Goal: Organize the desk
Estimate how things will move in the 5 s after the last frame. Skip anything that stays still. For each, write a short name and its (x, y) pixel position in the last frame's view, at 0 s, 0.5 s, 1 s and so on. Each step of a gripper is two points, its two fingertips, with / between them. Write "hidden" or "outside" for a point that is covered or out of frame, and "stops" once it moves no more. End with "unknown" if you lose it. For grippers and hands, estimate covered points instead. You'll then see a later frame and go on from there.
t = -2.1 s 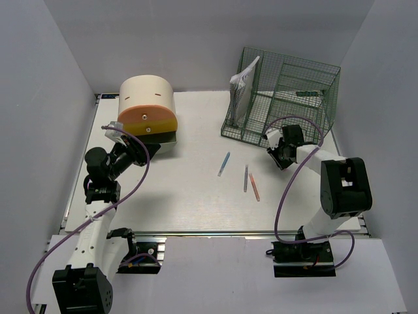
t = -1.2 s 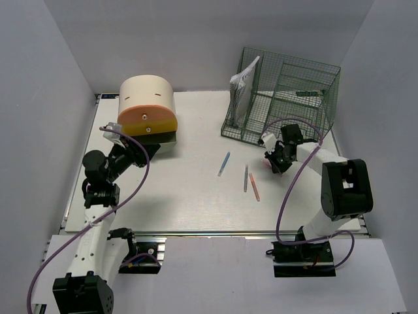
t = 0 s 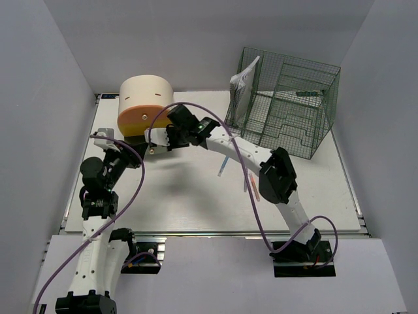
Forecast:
robot's left gripper: (143, 142)/(146, 143) (138, 142)/(142, 142) (130, 144)/(133, 143) (128, 146)/(128, 145) (152, 143)/(154, 143) (198, 150)/(204, 153) (217, 156)/(221, 158) (222, 155)/(228, 158) (224, 160)/(227, 162) (218, 164)/(219, 164) (201, 143)/(201, 143)
robot's right gripper: (174, 141)/(174, 141) (165, 134)/(165, 134) (164, 137)/(164, 134) (167, 140)/(167, 135) (207, 119)/(207, 119) (247, 149)/(248, 148) (264, 144)/(264, 144) (265, 144)/(265, 144) (267, 143)/(267, 143) stops

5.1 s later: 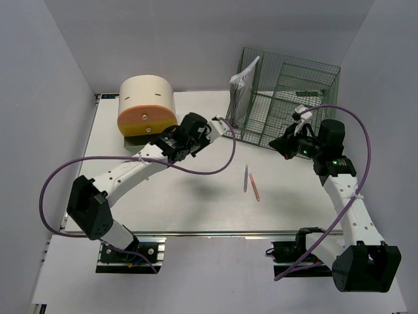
orange pen: (255, 187) (255, 187) (255, 187) (255, 187) (255, 187) (255, 187) (255, 187) (255, 187) (259, 185) (266, 182) hidden
robot's left gripper: (196, 141)/(197, 141) (169, 138)/(169, 139) (166, 134)/(166, 134) (164, 128)/(167, 136) (169, 121)/(169, 121) (167, 149)/(180, 154) (132, 142)/(151, 140) (125, 145)/(144, 141) (123, 145)/(142, 141) (122, 145)/(141, 140) (128, 143)/(135, 141)
robot's right gripper: (269, 142)/(269, 142) (270, 142)/(270, 142) (270, 142)/(270, 142) (270, 143)/(270, 143) (262, 154)/(265, 149) (249, 173)/(254, 167) (253, 182)/(259, 177) (251, 186)/(256, 182) (254, 183)/(256, 181) (261, 178)/(262, 177) (234, 143)/(234, 141)

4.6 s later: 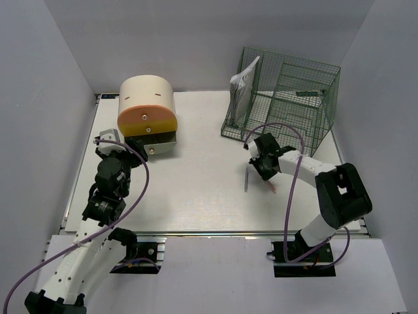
orange pen: (267, 182) hidden (171, 136) hidden hidden hidden hidden hidden hidden hidden hidden
robot's left gripper: (123, 145)/(141, 140) (126, 143)/(133, 142) (114, 145)/(122, 143) (116, 144)/(124, 143) (117, 144)/(126, 142) (135, 142)/(135, 142) (190, 150)/(196, 152) (230, 169)/(237, 171) (242, 171)/(251, 173) (241, 175)/(248, 177) (244, 176)/(245, 176)
robot's right gripper: (263, 177)/(264, 176) (226, 141)/(227, 140) (172, 135)/(172, 134) (152, 136)/(152, 135) (152, 134)/(152, 130) (160, 129)/(160, 129) (240, 134)/(243, 132) (281, 132)/(281, 132) (289, 131)/(289, 131) stops

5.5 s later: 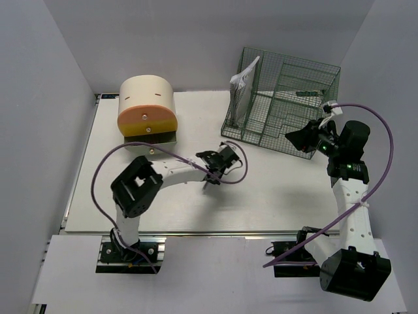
robot's left gripper: (210, 176)/(211, 177) (178, 151)/(179, 152) (165, 132)/(165, 133) (164, 131)/(164, 132) (161, 127)/(164, 132) (163, 126)/(163, 126) (152, 149)/(152, 149) (147, 168)/(147, 168) (144, 165)/(144, 165) (145, 154)/(145, 153) (147, 155)/(147, 149)
robot's right gripper: (286, 134)/(289, 133) (284, 135)/(288, 134) (283, 135)/(287, 134) (283, 135)/(287, 134) (283, 136)/(286, 135) (282, 137)/(283, 137) stops

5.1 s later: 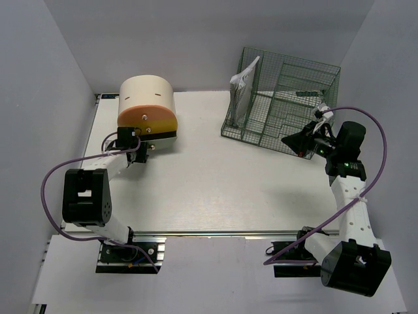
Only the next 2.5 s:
robot's left gripper: (147, 155)/(148, 148) (150, 151)/(150, 139) (150, 146)/(150, 139) (136, 144)/(137, 140) (149, 148)/(158, 144) (155, 148)/(170, 154)
robot's right gripper: (282, 138)/(282, 138) (283, 138)/(283, 138) (283, 138)/(283, 138) (282, 139)/(282, 139) (278, 145)/(284, 141) (277, 163)/(293, 153)

